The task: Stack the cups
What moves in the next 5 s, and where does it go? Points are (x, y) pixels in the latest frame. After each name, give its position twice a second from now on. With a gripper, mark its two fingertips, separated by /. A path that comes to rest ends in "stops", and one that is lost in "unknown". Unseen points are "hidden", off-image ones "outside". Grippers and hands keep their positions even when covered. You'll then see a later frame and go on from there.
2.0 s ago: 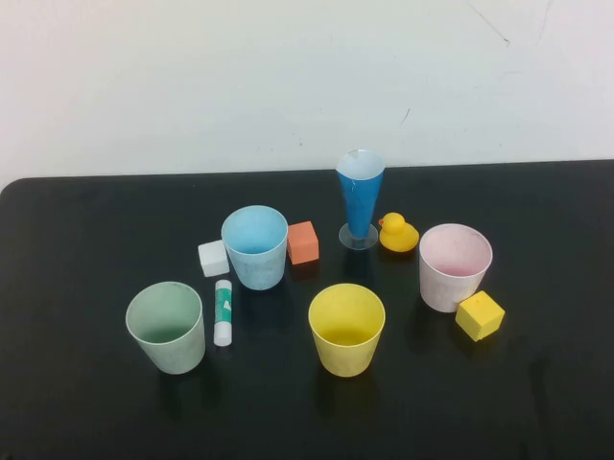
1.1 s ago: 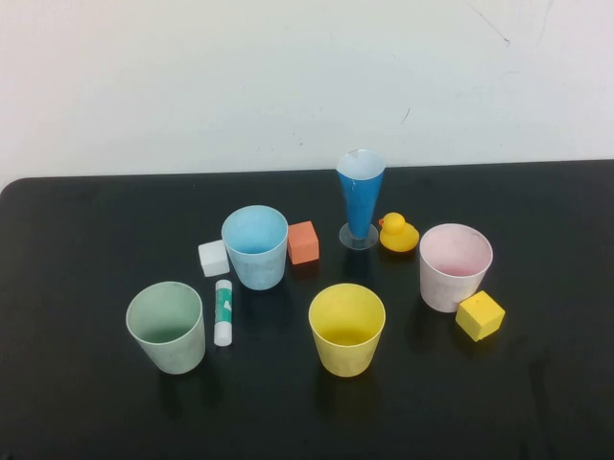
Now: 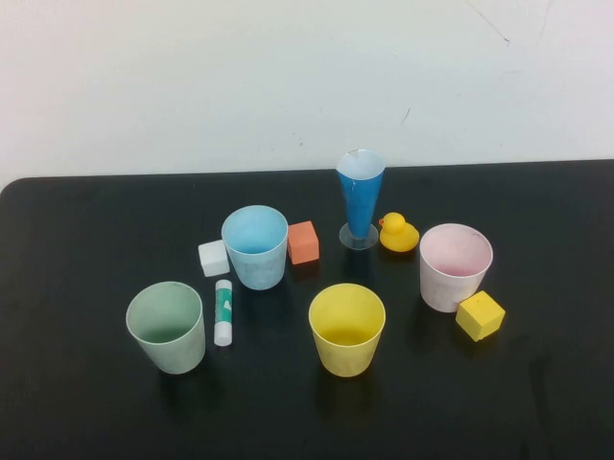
green cup: (168, 327) (168, 327) (168, 327) (168, 327) (174, 290) (191, 199) (228, 205) (251, 232) (254, 237) stops
robot's left gripper: outside outside (33, 291)/(41, 291) (83, 291)/(133, 294) (128, 322)/(153, 324) (164, 205)/(165, 205) (214, 196)/(215, 196) (204, 159)/(214, 161) (95, 52)/(95, 53) (5, 270)/(6, 270) outside
robot's right gripper: outside outside outside outside outside outside outside outside (580, 236)/(581, 235) (480, 231)/(493, 206) (462, 264)/(473, 246)

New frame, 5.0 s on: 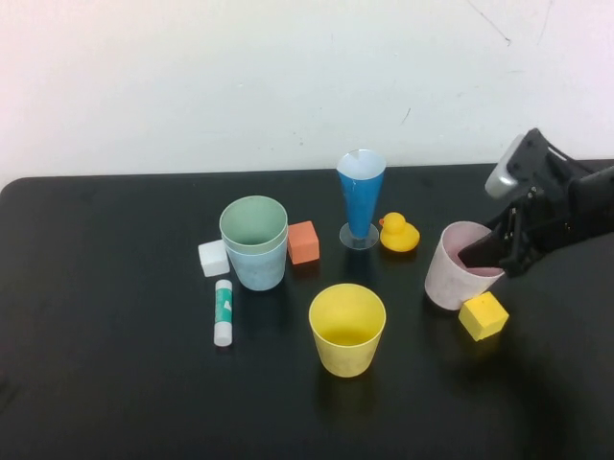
pink cup: (462, 265) (397, 265) (361, 294) (351, 309) (321, 267) (276, 200) (264, 204) (254, 220) (257, 224) (251, 218) (251, 218)
yellow cup: (346, 329) (346, 329) (351, 328) (347, 322) (314, 277) (267, 208) (260, 213) (254, 230) (257, 233) (252, 228) (252, 228)
robot's left gripper: outside outside outside outside outside outside outside outside outside outside (5, 420)/(5, 420)
robot's right gripper: (462, 264)/(473, 246) (422, 179)/(422, 178) (350, 264)/(350, 262) (345, 307)/(347, 287) (271, 174)/(272, 169) (260, 165)/(261, 161) (273, 185)/(274, 181) (259, 153)/(266, 132) outside (594, 180)/(594, 180) outside

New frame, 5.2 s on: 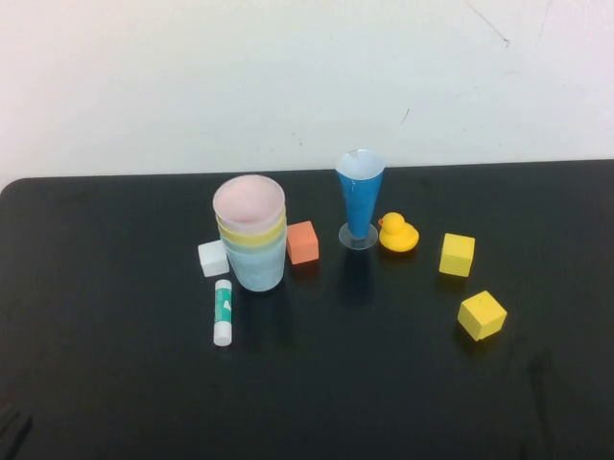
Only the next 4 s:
robot's left gripper: (5, 420)/(5, 420) (23, 447)/(23, 447) outside outside stops

